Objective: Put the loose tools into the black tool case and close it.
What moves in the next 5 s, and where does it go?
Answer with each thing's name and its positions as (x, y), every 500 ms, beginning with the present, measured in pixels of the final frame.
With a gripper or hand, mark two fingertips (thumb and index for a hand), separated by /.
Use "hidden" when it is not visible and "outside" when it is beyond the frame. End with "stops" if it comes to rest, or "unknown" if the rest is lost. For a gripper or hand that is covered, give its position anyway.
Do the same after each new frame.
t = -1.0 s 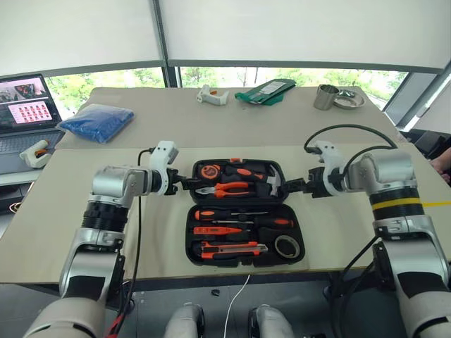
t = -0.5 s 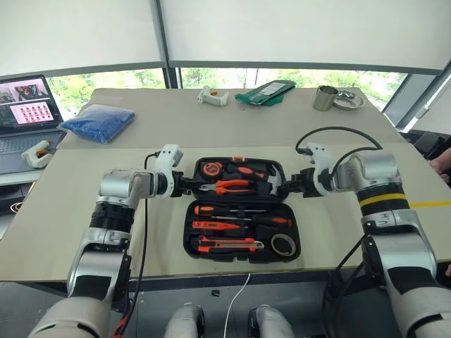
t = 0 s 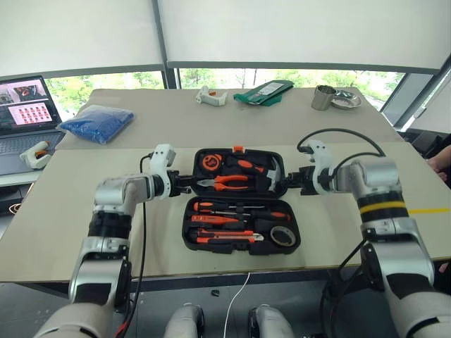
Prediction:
black tool case: (240, 201) (243, 207) (248, 228) (248, 229) (244, 218) (235, 200) (233, 202) (230, 203) stops
left gripper: (201, 179)/(199, 182) (189, 186)/(190, 195) (189, 202)/(190, 213) (189, 194)/(190, 198) (197, 196)/(197, 199) (191, 182)/(191, 184) (215, 188)/(215, 191) (239, 194)/(239, 197) stops
right gripper: (279, 181)/(280, 184) (291, 186)/(292, 193) (304, 221)/(305, 230) (302, 254)/(302, 256) (271, 241)/(271, 244) (269, 207)/(269, 211) (265, 213)/(265, 216) (261, 219)/(261, 222) (254, 220)/(254, 222) (251, 215)/(251, 218) (244, 201)/(244, 203)
human hand on the right: (440, 270)/(450, 276) (443, 273)/(450, 277) outside outside (437, 274)/(449, 280) (440, 274)/(450, 279) (438, 273)/(450, 278) (435, 273)/(449, 277) (433, 270)/(448, 275) (432, 268)/(446, 273) (435, 273)/(448, 279)

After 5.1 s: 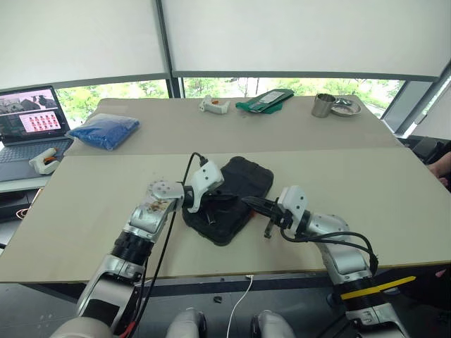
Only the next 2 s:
left gripper: (237, 195)/(237, 198) (237, 196)/(237, 199) (233, 196)/(234, 201) (186, 197)/(196, 212) (123, 205)/(142, 226)
right gripper: (242, 198)/(242, 200) (264, 213)/(264, 215) (260, 212)/(258, 218) (294, 211)/(285, 227) (331, 208)/(317, 236)
human hand on the right: (436, 274)/(449, 280) (424, 287)/(440, 294) (422, 282)/(437, 291) (421, 280)/(436, 289) outside

